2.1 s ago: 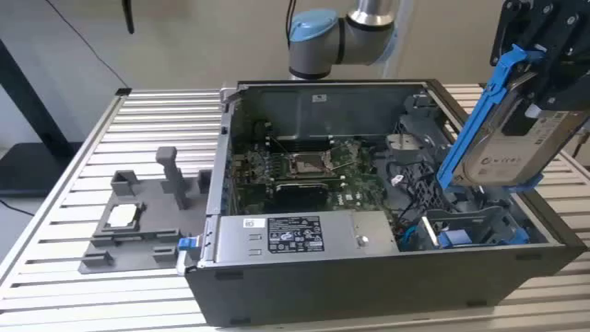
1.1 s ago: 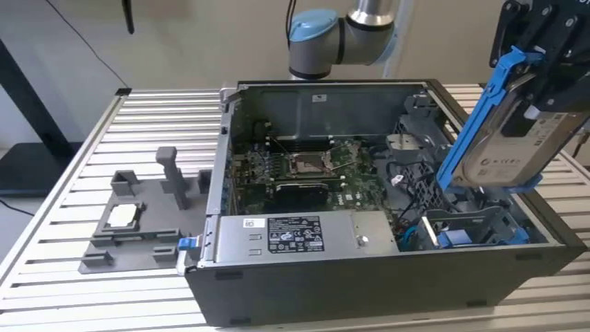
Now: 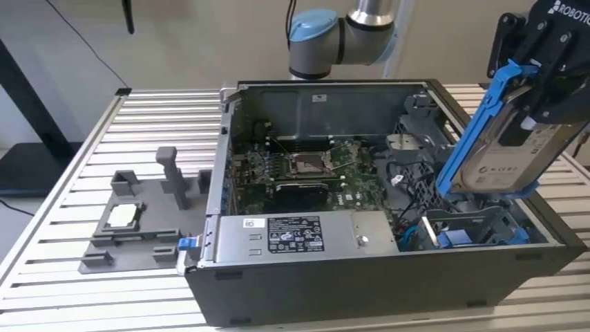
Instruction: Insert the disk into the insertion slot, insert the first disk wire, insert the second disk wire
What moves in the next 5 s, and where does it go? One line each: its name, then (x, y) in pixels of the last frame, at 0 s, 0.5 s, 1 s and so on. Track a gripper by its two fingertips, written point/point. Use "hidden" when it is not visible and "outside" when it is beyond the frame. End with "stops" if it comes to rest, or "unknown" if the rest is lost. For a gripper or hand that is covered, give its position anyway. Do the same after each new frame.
hard disk in blue caddy: (520, 134) (519, 138) (517, 142) (516, 146) (514, 150) (512, 154) (509, 158) (506, 163) (503, 169) (502, 171) (500, 174)
gripper: (494, 127)/(507, 141) (493, 131)/(506, 145) (493, 136)/(506, 150) (492, 140)/(504, 154) (491, 144)/(503, 158) (489, 148)/(501, 163) (487, 152)/(499, 167) (484, 157)/(496, 171) (481, 162)/(493, 176) (480, 165)/(491, 180) (479, 168)/(491, 182)

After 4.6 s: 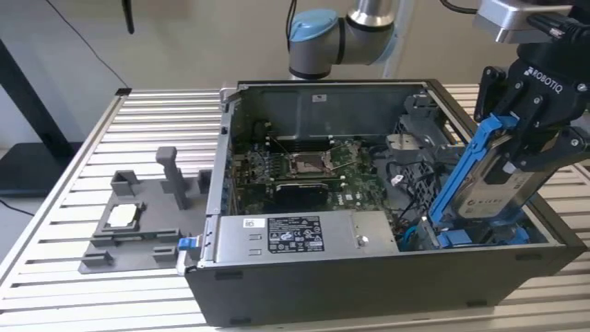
hard disk in blue caddy: (501, 172) (500, 174) (498, 178) (494, 184) (491, 188) (487, 192) (484, 197) (482, 199) (482, 199) (474, 214) (464, 232)
gripper: (480, 166)/(491, 180) (479, 168)/(491, 183) (478, 171)/(489, 186) (475, 176)/(485, 190) (471, 178)/(482, 193) (468, 180)/(478, 194) (465, 183)/(475, 198) (463, 187)/(472, 201) (463, 187)/(472, 201) (461, 185)/(474, 204) (460, 182)/(475, 206)

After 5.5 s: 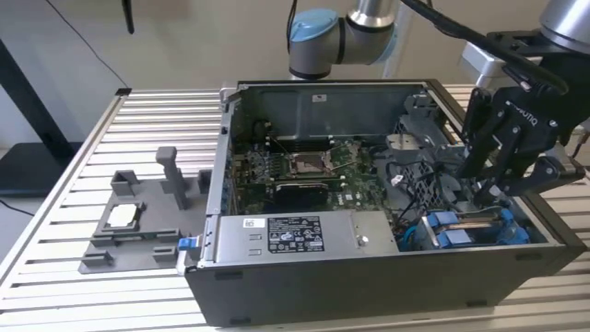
gripper: (464, 177)/(479, 200) (469, 170)/(485, 193) (479, 169)/(496, 192) (484, 168)/(502, 191) (480, 165)/(499, 187) (477, 163)/(496, 184) (476, 163)/(495, 184) (475, 162)/(494, 183) (478, 166)/(489, 179) (478, 166)/(487, 177) (480, 169)/(485, 174)

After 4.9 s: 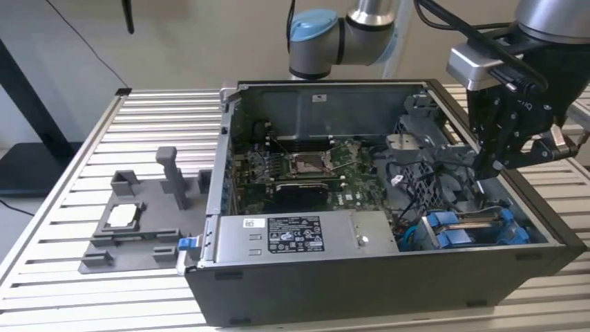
gripper: (480, 169)/(485, 174) (480, 169)/(485, 174) (480, 169)/(485, 175) (480, 170)/(484, 175) (481, 171)/(486, 176) (482, 172)/(486, 178) (482, 174)/(486, 179) (482, 175)/(486, 181) (484, 177)/(488, 183) stops

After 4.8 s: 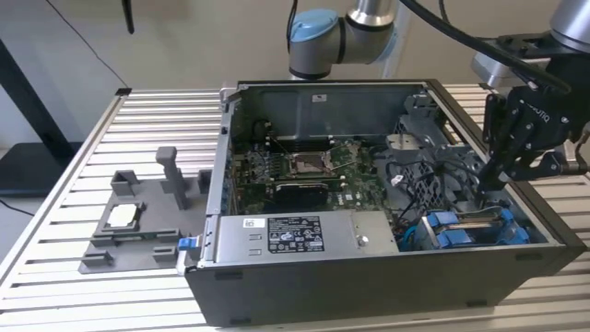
gripper: (486, 181)/(489, 187) (485, 183)/(488, 188) (481, 184)/(485, 190) (487, 187)/(491, 192) (491, 190)/(495, 196) (490, 193)/(494, 199) (489, 195)/(492, 201) (489, 196)/(492, 201) (489, 197)/(492, 203) stops

